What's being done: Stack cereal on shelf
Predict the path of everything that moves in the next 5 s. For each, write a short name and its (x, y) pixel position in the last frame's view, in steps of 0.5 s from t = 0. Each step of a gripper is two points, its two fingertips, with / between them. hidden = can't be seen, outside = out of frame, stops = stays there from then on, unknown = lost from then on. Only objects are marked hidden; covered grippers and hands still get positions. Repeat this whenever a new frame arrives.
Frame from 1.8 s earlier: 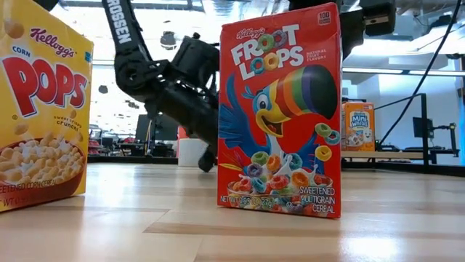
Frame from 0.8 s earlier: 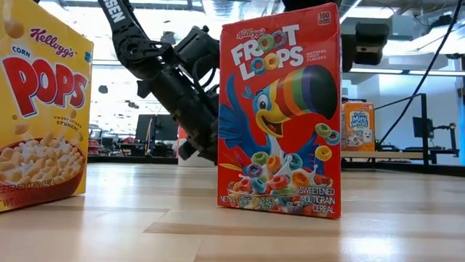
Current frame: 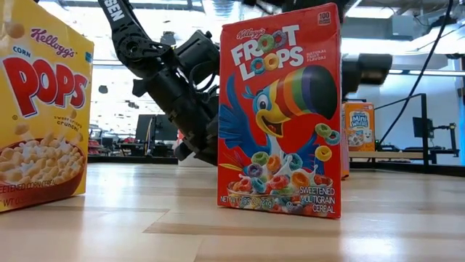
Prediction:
left gripper: (243, 176)/(251, 166) (221, 139)/(227, 132) (198, 101)/(202, 98) (177, 100)/(181, 98) (136, 83)/(140, 81) (111, 68)/(115, 66) (110, 69)/(114, 67) (110, 68)/(114, 65) (189, 108)/(194, 100) (267, 141)/(269, 132) (251, 148)/(253, 141)
right gripper: (296, 137)/(325, 137) (316, 138)/(344, 139) (336, 140)/(363, 140) (298, 91)/(327, 93) (280, 127)/(309, 130) (276, 106)/(305, 108) (283, 127)/(312, 130) (280, 134)/(309, 135) (285, 74)/(314, 76) (319, 66)/(341, 75) (324, 70)/(344, 80)

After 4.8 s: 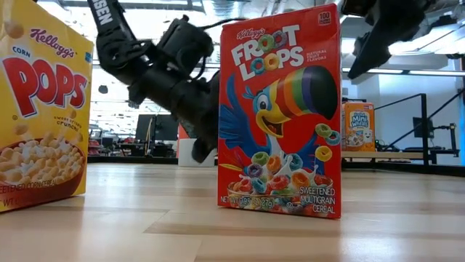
left gripper: (267, 154)/(270, 146) (225, 139)/(227, 134) (234, 161)/(237, 156) (237, 170)/(241, 164) (238, 170)/(241, 164) (238, 170)/(241, 164) (238, 170)/(241, 164) (238, 171)/(241, 165) (238, 171)/(241, 165) (199, 150)/(203, 146) (184, 164)/(190, 161)
right gripper: (327, 65)/(350, 79) (320, 76)/(336, 82) (318, 80)/(332, 86) (313, 83)/(332, 86) (297, 121)/(321, 128) (283, 146)/(309, 156) (277, 147)/(302, 156) (270, 142)/(294, 149) (265, 137)/(289, 143) (272, 109)/(296, 114) (291, 128)/(309, 134)

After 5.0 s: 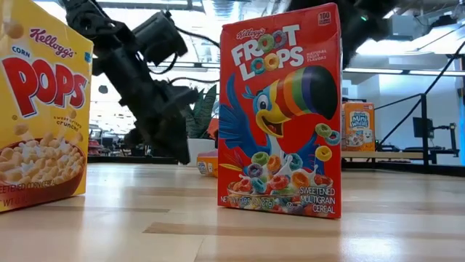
orange Mini-Wheats cereal box: (243, 166) (239, 165) hidden hidden hidden hidden hidden hidden (305, 169) stops
left gripper: (184, 164)/(190, 161) (203, 170)/(209, 163) (232, 162)/(233, 153) (245, 141)/(245, 131) (244, 139)/(246, 129) (244, 158)/(247, 147) (249, 155)/(251, 145) (253, 152)/(255, 142) (240, 166)/(241, 158) (233, 173)/(235, 166) (233, 174)/(235, 167)
right gripper: (291, 128)/(309, 134) (297, 136)/(312, 141) (299, 140)/(314, 144) (296, 119)/(310, 124) (292, 95)/(305, 102) (292, 92)/(305, 99) (293, 96)/(305, 103) (293, 100)/(305, 107) (297, 104)/(309, 111) (304, 108)/(315, 114) (324, 135)/(336, 140)

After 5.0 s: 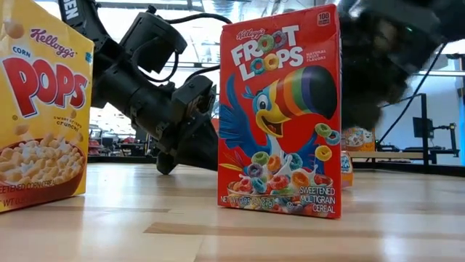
orange Mini-Wheats cereal box: (306, 169) (328, 166) (334, 159) (330, 153) (320, 148) (310, 143) hidden hidden hidden hidden hidden
left gripper: (233, 174)/(235, 167) (257, 167)/(263, 157) (285, 143)/(289, 132) (295, 127)/(299, 116) (294, 115)/(298, 105) (292, 103)/(298, 95) stops
right gripper: (324, 135)/(336, 140) (352, 144)/(363, 161) (360, 149)/(371, 166) (356, 138)/(367, 151) (344, 116)/(353, 124) (333, 93)/(339, 96) (327, 93)/(333, 96) (323, 94)/(329, 97) (323, 95)/(329, 99) (322, 91)/(328, 95) (317, 70)/(325, 74)

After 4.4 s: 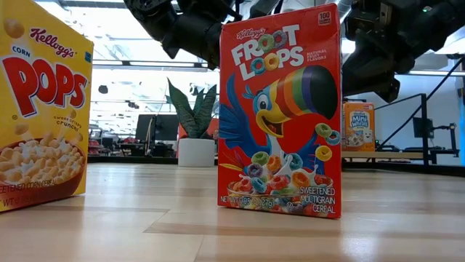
orange Mini-Wheats cereal box: hidden hidden hidden hidden (316, 140) (319, 140) (317, 130) (296, 83) (283, 42) hidden hidden
left gripper: (291, 105)/(296, 96) (291, 105)/(296, 96) (291, 105)/(296, 96) (291, 105)/(296, 96) (291, 105)/(296, 96) (291, 105)/(296, 96) (288, 95)/(292, 86) (272, 45)/(271, 38) (260, 4)/(254, 0) outside outside
right gripper: (323, 95)/(329, 99) (318, 74)/(325, 78) (316, 60)/(326, 65) (321, 76)/(338, 86) (314, 93)/(337, 99) (314, 94)/(337, 100) (309, 83)/(330, 89) (300, 49)/(315, 55) (291, 17)/(302, 23) outside outside

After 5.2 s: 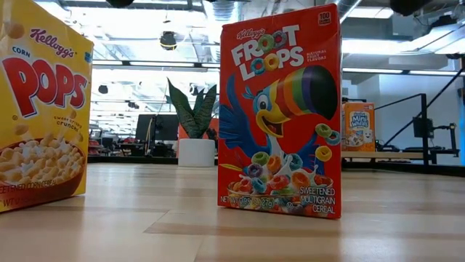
orange Mini-Wheats cereal box: hidden hidden hidden hidden hidden (280, 29) (271, 30) (254, 30) (244, 32) stops
left gripper: outside outside outside outside outside (272, 3)/(263, 0) (264, 9)/(256, 9) (252, 19)/(243, 24) (242, 24)/(234, 31) stops
right gripper: outside outside outside outside outside (294, 15)/(305, 19) outside outside outside outside (254, 7)/(274, 11)

